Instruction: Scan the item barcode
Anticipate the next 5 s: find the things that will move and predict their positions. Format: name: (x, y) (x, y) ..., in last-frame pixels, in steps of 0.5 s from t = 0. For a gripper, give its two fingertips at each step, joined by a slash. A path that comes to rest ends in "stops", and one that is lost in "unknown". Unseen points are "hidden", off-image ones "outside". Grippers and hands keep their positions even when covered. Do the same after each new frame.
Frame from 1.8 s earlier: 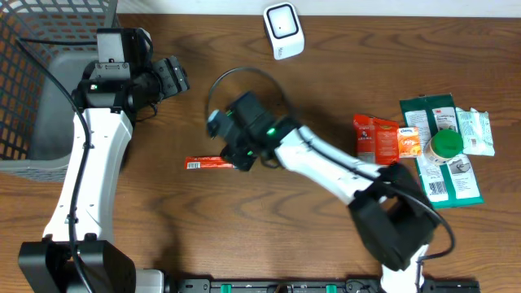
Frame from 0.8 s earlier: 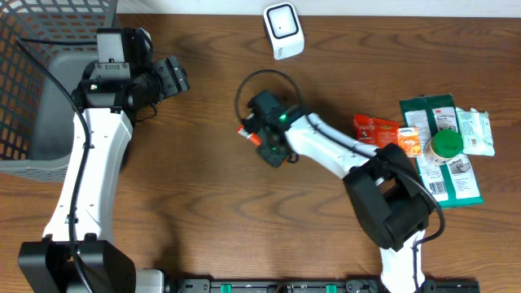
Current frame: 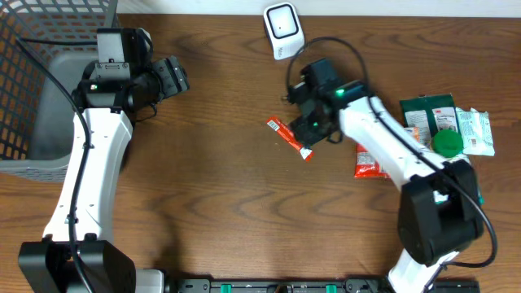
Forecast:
red Nescafe stick sachet: (290, 138) (290, 138) (290, 138) (289, 136) (288, 131) (286, 125) (283, 122) (278, 124) (277, 124) (273, 125) (256, 132)
robot's left gripper: (154, 82)/(185, 71) (154, 82)/(185, 71) (154, 82)/(185, 71) (154, 82)/(185, 71) (154, 82)/(185, 71) (154, 83)/(185, 71) (215, 92)/(244, 86) (242, 97)/(269, 95) (259, 101)/(280, 101) (270, 98)/(272, 98) (245, 109)/(246, 109)
robot's right gripper: (297, 138)/(315, 128) (304, 141)/(311, 138) (300, 144)/(306, 141) (295, 148)/(301, 145) (294, 143)/(294, 143) (292, 137)/(292, 137) (288, 136)/(288, 136) (284, 136)/(284, 136) (283, 136)/(283, 136) (283, 135)/(283, 135) (291, 127)/(298, 122)

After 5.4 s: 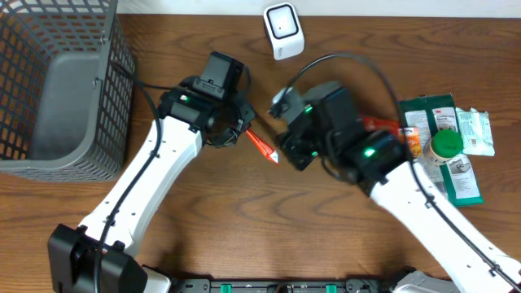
red Nescafe stick sachet: (256, 141) hidden hidden hidden (269, 124) (271, 95) (274, 47) (277, 18) (281, 20) (285, 21) (294, 9)
robot's left gripper: (246, 122)/(247, 121) (247, 123)/(247, 122) (246, 123)/(247, 122) (244, 123)/(248, 117) (234, 94)/(258, 74) (165, 79)/(188, 59) (141, 75)/(169, 55) stops
robot's right gripper: (274, 140)/(287, 128) (261, 150)/(277, 133) (260, 149)/(269, 139) (264, 144)/(264, 144) (271, 139)/(271, 139) (288, 93)/(288, 93) (266, 43)/(266, 43) (274, 26)/(274, 26) (279, 47)/(279, 48) (280, 33)/(280, 33) outside

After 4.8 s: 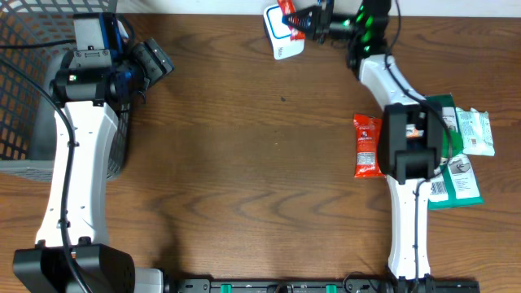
red Nescafe stick sachet: (289, 12) (305, 4) (334, 53) (365, 110) (385, 143) (390, 147) stops
robot's right gripper: (284, 17)/(284, 17) outside (310, 53)/(310, 53) (373, 121)/(374, 121) (374, 149)/(403, 146) (365, 143)/(405, 139) (364, 143)/(404, 139) (364, 140)/(405, 137) (386, 122)/(440, 117) (442, 178)/(509, 176) (455, 218)/(519, 224)

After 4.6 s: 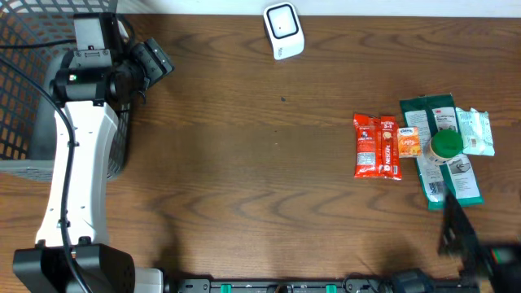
robot's left gripper: (139, 75)/(168, 56) (139, 76)/(168, 56) (139, 76)/(168, 56) (139, 76)/(168, 56) (139, 76)/(168, 56) (139, 76)/(168, 56) (123, 65)/(155, 44) (54, 149)/(102, 139) (61, 248)/(107, 244) (57, 185)/(103, 192) (111, 154)/(147, 158)
robot's right gripper: (453, 194)/outside (451, 210)/(514, 216) (425, 156)/(475, 157) (382, 162)/(422, 168) (374, 166)/(416, 166) stops

